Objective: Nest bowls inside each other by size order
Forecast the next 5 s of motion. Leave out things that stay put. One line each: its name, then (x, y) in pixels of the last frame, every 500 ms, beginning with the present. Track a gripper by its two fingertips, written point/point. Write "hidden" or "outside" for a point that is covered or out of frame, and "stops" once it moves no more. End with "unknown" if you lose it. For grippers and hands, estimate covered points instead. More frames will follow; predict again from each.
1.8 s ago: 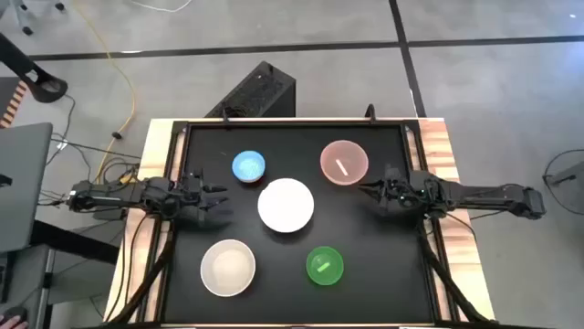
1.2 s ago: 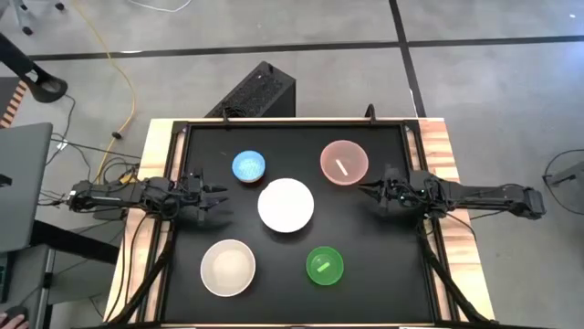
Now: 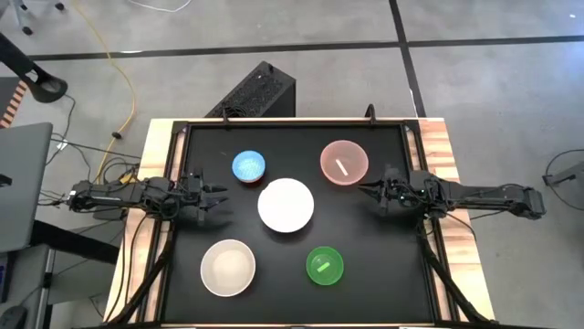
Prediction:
translucent pink bowl: (344, 163) (344, 163) (344, 163) (344, 163) (344, 163) (344, 163) (339, 165) (313, 179) (287, 192) (282, 200) (285, 204)
left gripper: (227, 188)/(229, 198) (227, 188)/(229, 198) (225, 180)/(227, 189) (222, 172)/(226, 180) (222, 171)/(226, 179) (223, 172)/(227, 179) stops
right gripper: (359, 185)/(358, 186) (359, 185)/(358, 186) (361, 173)/(360, 175) (363, 161)/(362, 164) (362, 149)/(361, 154) (358, 146)/(354, 154) (350, 146)/(344, 156) (326, 160)/(322, 167) (302, 174)/(299, 178) (296, 181)/(293, 185) (300, 183)/(294, 190)

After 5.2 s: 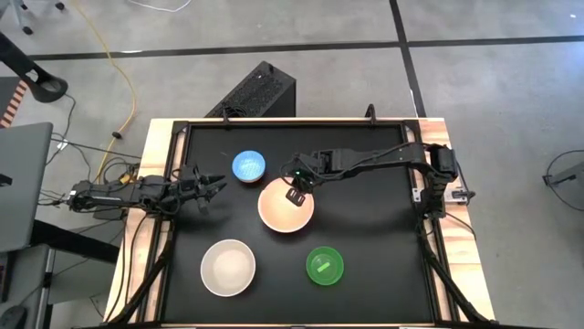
beige bowl: (228, 268) (228, 268) (228, 268) (228, 268) (228, 268) (228, 268) (228, 268) (228, 268) (228, 268) (230, 264) (245, 246)
right gripper: (301, 184)/(294, 193) (300, 177)/(293, 187) (300, 183)/(295, 194) (299, 189)/(297, 201) (291, 202)/(294, 214) (274, 227)/(282, 235) (256, 252)/(271, 255) (249, 266)/(263, 267) (243, 270)/(256, 272) (252, 265)/(255, 266) (266, 251)/(269, 252)

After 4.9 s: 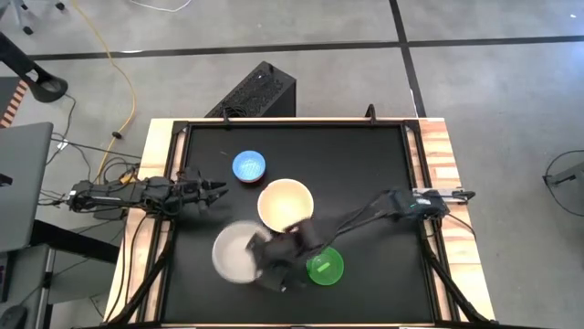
beige bowl: (241, 251) (262, 225) (284, 199) (283, 199) (283, 200) (284, 202) stops
right gripper: (263, 255)/(266, 256) (277, 236)/(280, 238) (291, 217)/(293, 220) (289, 218)/(291, 221) (289, 220)/(291, 223) (290, 220)/(293, 226) (290, 212)/(295, 228) (291, 205)/(297, 221) (271, 161)/(265, 174) (263, 154)/(255, 165) (258, 158)/(255, 162)

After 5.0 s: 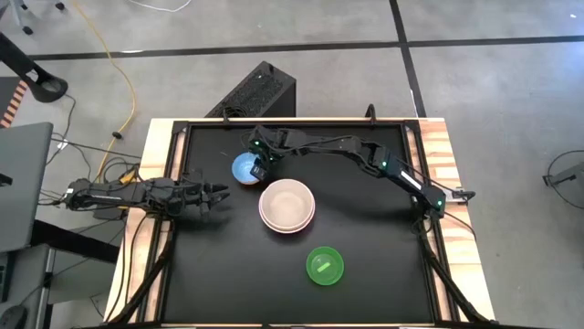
small blue bowl: (248, 168) (250, 153) (267, 166) (280, 196) (282, 202) stops
right gripper: (258, 158)/(255, 162) (261, 141)/(258, 145) (280, 154)/(277, 157) (295, 186)/(292, 188) (297, 192)/(295, 195) (300, 191)/(297, 193) (300, 191)/(297, 194) (300, 191)/(295, 196) (302, 192)/(297, 200) (315, 217)/(315, 227) (328, 246)/(328, 257)

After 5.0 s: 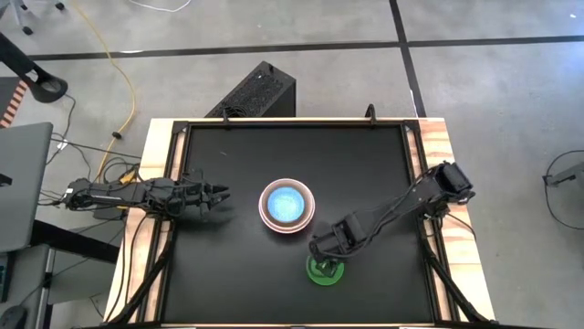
translucent green bowl: (325, 266) (325, 266) (313, 255) (301, 243) (291, 216) (286, 204) stops
right gripper: (328, 246)/(328, 257) (328, 248)/(328, 253) (319, 237)/(319, 242) (309, 226)/(309, 230) (303, 200)/(301, 204) (297, 189)/(295, 192) (297, 187)/(293, 196) (299, 182)/(295, 194) (330, 188)/(328, 204) (347, 192)/(346, 205) (356, 197)/(356, 205)

